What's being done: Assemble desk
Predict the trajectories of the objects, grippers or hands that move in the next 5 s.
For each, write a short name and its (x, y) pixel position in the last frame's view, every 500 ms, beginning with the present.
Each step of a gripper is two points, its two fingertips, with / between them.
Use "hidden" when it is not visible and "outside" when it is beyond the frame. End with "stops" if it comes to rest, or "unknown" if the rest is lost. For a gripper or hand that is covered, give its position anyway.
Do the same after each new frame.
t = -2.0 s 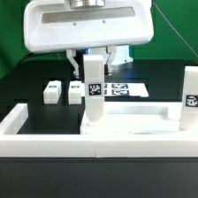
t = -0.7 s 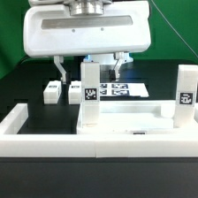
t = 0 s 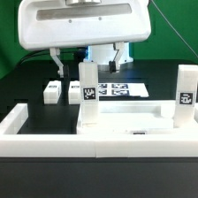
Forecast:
white desk leg: (89, 94) (89, 94) (89, 94) (89, 94) (88, 94) (88, 94) (93, 94) (101, 94) (104, 94) stops
white desk leg: (187, 97) (187, 97) (187, 97) (187, 97) (186, 97) (186, 97) (190, 97) (195, 96) (196, 96) stops
white desk top: (134, 120) (134, 120) (134, 120) (134, 120) (134, 120) (134, 120) (138, 120) (144, 119) (146, 119) stops
gripper: (69, 76)/(109, 72) (71, 81)/(109, 75) (68, 81)/(106, 76) (70, 76)/(110, 74) (74, 80)/(97, 79) (78, 80)/(95, 79) (84, 80)/(99, 81) (97, 79)/(102, 82) (96, 80)/(106, 83) (89, 80)/(119, 82) (82, 81)/(122, 80)

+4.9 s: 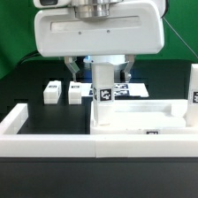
gripper: (82, 81)/(120, 81) (87, 83)/(126, 80) (97, 82)/(115, 81) (95, 82)/(112, 82) (93, 82)/(109, 83) (93, 81)/(102, 84) (94, 81)/(101, 85) (90, 80)/(118, 85) (84, 82)/(121, 83) (88, 85)/(126, 82) (94, 86)/(120, 82)

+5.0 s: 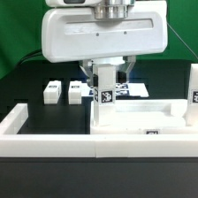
white desk leg: (105, 95) (104, 96) (103, 96) (103, 96) (103, 96) (104, 96) (105, 97) (105, 97) (105, 97) (104, 97) (100, 97)
gripper: (94, 86)/(120, 82) (97, 84)/(114, 83) (92, 85)/(108, 85) (92, 84)/(104, 86) (95, 83)/(97, 86) (94, 82)/(100, 87) (83, 83)/(109, 87) (80, 84)/(117, 85) (88, 86)/(127, 84) (84, 89)/(111, 86) (90, 88)/(108, 87)

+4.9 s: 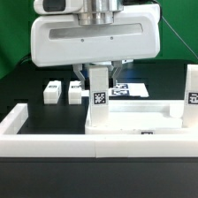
white desk leg: (99, 97) (101, 97) (103, 97) (104, 97) (104, 97) (104, 97) (104, 97) (103, 97) (100, 97) (97, 96) (97, 96)
white desk top: (142, 119) (146, 120) (147, 120) (147, 120) (147, 120) (147, 120) (147, 120) (146, 120) (145, 121) (143, 121) (142, 121)
gripper: (89, 89)/(106, 87) (92, 87)/(108, 88) (96, 87)/(107, 89) (104, 87)/(103, 90) (104, 84)/(106, 92) (97, 85)/(114, 91) (92, 82)/(128, 84) (90, 85)/(122, 84) (94, 85)/(111, 85) (87, 83)/(103, 85) (81, 80)/(110, 83)

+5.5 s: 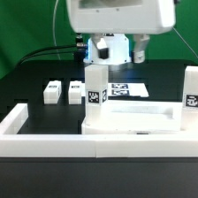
gripper: (110, 59)/(138, 62) (111, 60)/(137, 63) (127, 68)/(153, 72) (130, 67)/(153, 71) (132, 67)/(152, 71) (135, 72)/(138, 80) (134, 79)/(131, 89) (132, 93)/(131, 105) (130, 100)/(130, 114) (129, 105)/(129, 113) (129, 108)/(129, 110)

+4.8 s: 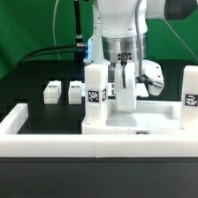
white desk leg: (96, 95) (97, 96) (101, 97) (105, 97) (108, 98) (110, 99) (127, 96) (145, 94) (163, 92) (171, 88) (180, 84)
white desk leg: (192, 98) (193, 99) (193, 95) (193, 92) (191, 90) (190, 89) (181, 83) (172, 77) (163, 74) (150, 72) hidden
white desk top: (141, 120) (142, 120) (142, 119) (141, 118) (139, 117) (138, 117) (136, 114) (133, 110) (138, 109) (137, 107) (137, 105)
gripper: (129, 108)/(129, 110) (129, 108)/(129, 110) (126, 105)/(126, 106) (117, 101)/(118, 102) (112, 101)/(113, 102) (110, 102)/(111, 103) (100, 101)/(102, 101) (98, 101)/(100, 102) (104, 105)/(106, 105) (101, 106)/(104, 106) (110, 109)/(113, 109)

